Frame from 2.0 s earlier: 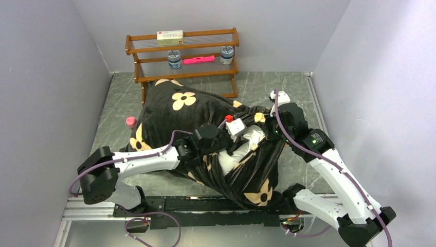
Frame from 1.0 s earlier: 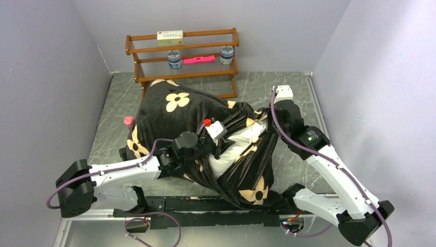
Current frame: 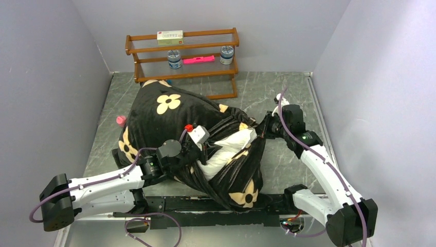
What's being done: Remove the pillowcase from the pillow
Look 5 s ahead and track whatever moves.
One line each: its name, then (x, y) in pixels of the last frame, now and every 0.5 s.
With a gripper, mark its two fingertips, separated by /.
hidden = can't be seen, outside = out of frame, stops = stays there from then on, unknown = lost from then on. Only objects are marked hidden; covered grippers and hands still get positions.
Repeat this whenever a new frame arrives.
robot's left gripper: (221, 145)/(221, 145) (232, 141)/(232, 142) (235, 133)/(241, 141) (233, 126)/(242, 144) (233, 114)/(243, 135) (246, 118)/(258, 133) (244, 121)/(258, 135) (243, 121)/(253, 129) (246, 126)/(246, 126) (234, 126)/(234, 126) (226, 127)/(226, 127)
robot's right gripper: (256, 129)/(256, 129) (250, 132)/(251, 132) (245, 128)/(246, 127) (242, 126)/(243, 125) (242, 128)/(243, 127) (242, 128)/(243, 127) (242, 128)/(243, 127) (242, 128)/(243, 127) (245, 128)/(246, 127) (256, 125)/(256, 125) (247, 129)/(248, 129)

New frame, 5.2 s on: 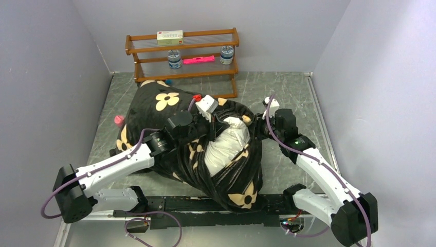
black floral pillowcase: (190, 141) (194, 139) (196, 137) (197, 136) (197, 136) (196, 133) stops
white pillow: (192, 137) (195, 134) (198, 131) (199, 130) (200, 130) (198, 127) stops
robot's left gripper: (228, 123)/(229, 124) (239, 109)/(240, 109) (241, 99)/(241, 99) (242, 98)/(242, 98) (240, 96)/(240, 96) (230, 88)/(231, 88) (226, 91)/(228, 92) (221, 96)/(233, 107) (239, 125)/(246, 148) (244, 126)/(247, 149) (249, 128)/(251, 149)
robot's right gripper: (244, 129)/(249, 128) (250, 128)/(258, 124) (248, 135)/(256, 130) (242, 138)/(248, 136) (252, 139)/(252, 139) (262, 142)/(262, 143) (257, 144)/(257, 144) (255, 140)/(256, 140) (257, 140)/(257, 140) stops

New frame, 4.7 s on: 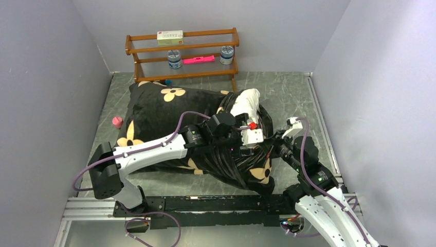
robot's left gripper: (247, 127)/(250, 149) (252, 140)/(252, 143) (249, 135)/(249, 136) (236, 123)/(236, 123) (228, 115)/(228, 115) (220, 109)/(220, 109) (213, 94)/(217, 99) (246, 124)/(246, 148) (257, 143)/(252, 165) (254, 143)/(249, 159) (249, 145)/(249, 145)

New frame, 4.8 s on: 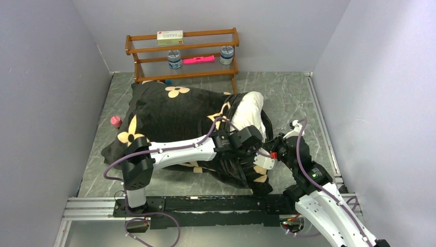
black floral pillowcase: (189, 132) (189, 130) (188, 128) (188, 128) (187, 126) (184, 125) (183, 124) (182, 125) (180, 126) stops
white pillow: (195, 127) (194, 124) (194, 123) (193, 122) (192, 121) (191, 118) (190, 118) (190, 118) (189, 119) stops
robot's left gripper: (251, 149)/(251, 149) (248, 139)/(248, 139) (250, 135)/(250, 135) (249, 134)/(249, 135) (243, 125)/(243, 125) (232, 115)/(232, 115) (229, 115)/(229, 115) (229, 116)/(229, 116) (227, 121)/(227, 121) (226, 125)/(226, 125) (225, 126)/(225, 126)
robot's right gripper: (263, 145)/(263, 145) (261, 141)/(264, 142) (255, 143)/(261, 146) (255, 149)/(256, 150) (264, 154)/(264, 154) (266, 154)/(266, 154) (263, 147)/(265, 148) (255, 141)/(262, 142) (245, 145)/(247, 145) (244, 144)/(250, 144) (248, 143)/(255, 141)

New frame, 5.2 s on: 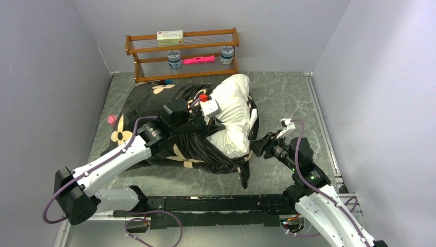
robot's left gripper: (225, 126)/(225, 126) (227, 129)/(227, 129) (227, 132)/(227, 132) (229, 131)/(229, 131) (229, 130)/(229, 130) (232, 130)/(232, 130) (231, 125)/(234, 134) (218, 124)/(221, 143) (219, 157)/(217, 178) (229, 154)/(224, 170) (229, 155)/(224, 164)
robot's right gripper: (247, 142)/(254, 141) (241, 143)/(244, 142) (239, 146)/(242, 146) (245, 141)/(254, 140) (244, 140)/(256, 132) (234, 149)/(244, 143) (232, 149)/(233, 149) (236, 147)/(237, 147) (239, 144)/(239, 144) stops

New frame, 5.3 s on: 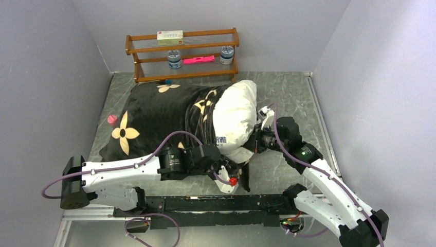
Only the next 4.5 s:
white pillow: (189, 124) (192, 122) (194, 120) (195, 119) (195, 119) (194, 119) (195, 119) (197, 119) (199, 120) (200, 123)
robot's left gripper: (224, 158)/(223, 158) (212, 157)/(212, 157) (209, 157)/(209, 157) (232, 162)/(229, 177) (247, 171)/(241, 185) (243, 158)/(239, 165) (218, 166)/(218, 166) (207, 164)/(207, 164) (219, 162)/(220, 173) (228, 136)/(236, 155)
robot's right gripper: (241, 143)/(242, 143) (250, 133)/(251, 133) (258, 130)/(259, 130) (253, 126)/(254, 126) (252, 126)/(253, 126) (251, 126)/(252, 126) (253, 123)/(254, 122) (265, 118)/(266, 118) (262, 129)/(263, 128) (256, 135)/(270, 133)

